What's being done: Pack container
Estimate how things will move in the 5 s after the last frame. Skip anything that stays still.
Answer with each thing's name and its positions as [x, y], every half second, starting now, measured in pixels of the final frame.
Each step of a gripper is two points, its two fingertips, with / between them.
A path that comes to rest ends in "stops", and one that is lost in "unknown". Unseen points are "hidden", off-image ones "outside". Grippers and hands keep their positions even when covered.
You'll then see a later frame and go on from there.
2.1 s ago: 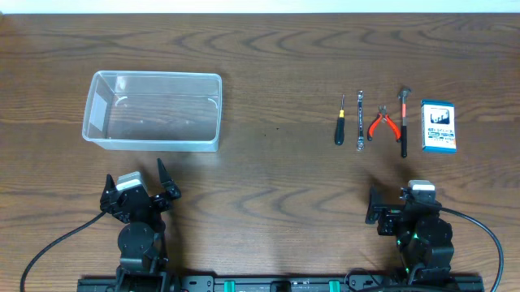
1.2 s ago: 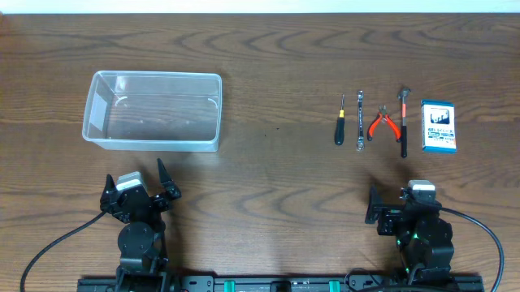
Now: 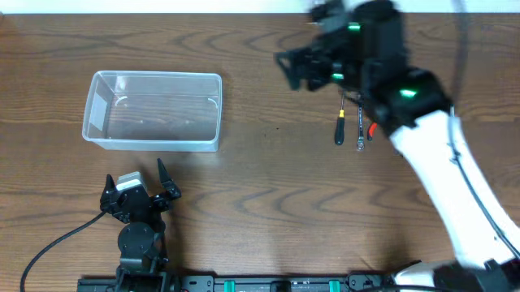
clear plastic container: [153, 111] [153, 111] [153, 111] [155, 112] [168, 112] [206, 102] [249, 100] [257, 116] [257, 113] [263, 113] [265, 113]
robot's right gripper: [277, 55]/[314, 39] [215, 101]/[248, 97] [213, 108]/[237, 110] [207, 125]/[229, 127] [232, 125]/[232, 125] [262, 100]/[262, 100] [323, 92]/[323, 92] [318, 125]/[319, 125] [319, 131]/[320, 131] [315, 129]/[344, 132] [373, 72]/[416, 83]

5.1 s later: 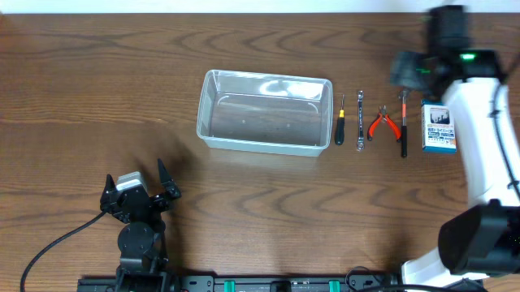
blue and white box: [438, 126] [438, 126] [437, 127] [401, 96] [364, 66] [310, 87] [298, 113] [305, 119] [305, 121] stops
robot's right gripper: [406, 72]/[449, 86] [437, 106]/[475, 119] [418, 124]/[451, 134] [426, 129]/[450, 138] [403, 82]/[430, 88] [266, 98]/[296, 99] [291, 110]/[319, 115] [293, 115]/[320, 120] [301, 86]/[343, 90] [430, 76]/[465, 90] [401, 99]/[425, 108]

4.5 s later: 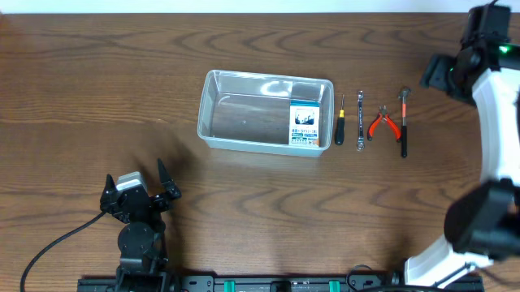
small hammer: [404, 122] [404, 122] [398, 108] [390, 88] [382, 70] hidden hidden [255, 108] stops
robot's right gripper: [428, 79]/[462, 93] [400, 100]/[424, 109] [401, 107]/[408, 110] [404, 111]/[405, 111] [354, 40]/[355, 40] [241, 94]/[241, 92] [229, 104]/[229, 103] [237, 93]/[258, 59] [377, 67]/[420, 69] [387, 115]/[415, 121] [385, 127]/[397, 128]

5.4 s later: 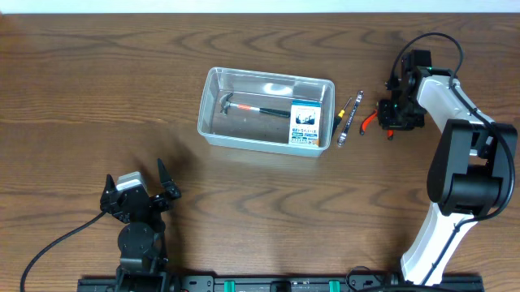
red-handled pliers: [377, 122] [379, 122] [317, 102] [264, 91] [249, 114] [237, 132] stops
robot's right gripper: [385, 127]/[392, 128] [389, 128]/[389, 128] [326, 46]/[327, 45] [272, 94]/[272, 93] [243, 130]/[242, 120] [271, 97]/[287, 71] [373, 94]/[394, 97] [350, 120]/[364, 126] [344, 123]/[355, 129] [349, 127]/[349, 127] [352, 122]/[353, 122]

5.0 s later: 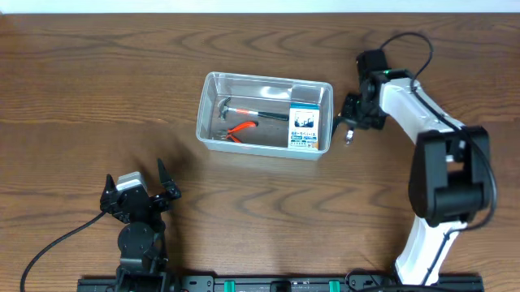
clear plastic container: [265, 115] [265, 115] [265, 115] [266, 113] [266, 110] [266, 110] [261, 109] [256, 108] stops
blue and white box: [304, 127] [304, 127] [304, 127] [304, 125] [305, 122] [305, 122] [300, 122] [296, 120] stops
red-handled pliers: [237, 132] [237, 132] [237, 132] [238, 130] [238, 127] [238, 127] [234, 126] [230, 125] stops
silver wrench: [356, 116] [288, 69] [252, 89] [249, 98] [253, 100] [253, 100] [248, 99] [244, 99] stops
black and yellow screwdriver: [340, 118] [340, 118] hidden hidden [340, 118] [340, 118] [336, 119] [338, 121] [345, 123] [352, 125] [353, 125]
robot's right gripper: [352, 122]/[353, 122] [294, 58]/[294, 58] [257, 98]/[257, 97] [257, 103]/[258, 90] [286, 74]/[306, 54] [353, 107]/[370, 113] [331, 121]/[344, 129] [335, 123]/[335, 123] [356, 112]/[362, 115] [349, 118]/[368, 125] [349, 134]/[362, 138]

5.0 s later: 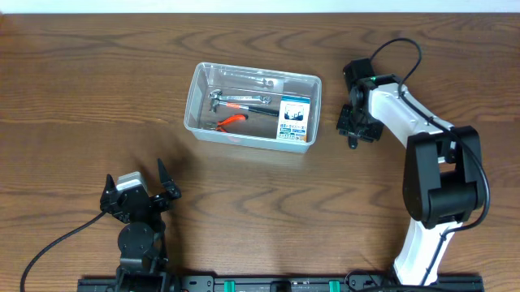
black and yellow screwdriver: [353, 125] [354, 126] [320, 96] [272, 75] [248, 107] [246, 124] stops
robot's right gripper: [349, 134]/[362, 138] [352, 136]/[358, 137] [347, 114]/[353, 115] [265, 86]/[269, 82] [256, 121]/[256, 117] [249, 109]/[269, 73] [282, 109]/[327, 57] [340, 192]/[383, 128] [400, 173]/[463, 142] [371, 198]/[418, 171] [351, 202]/[389, 182]

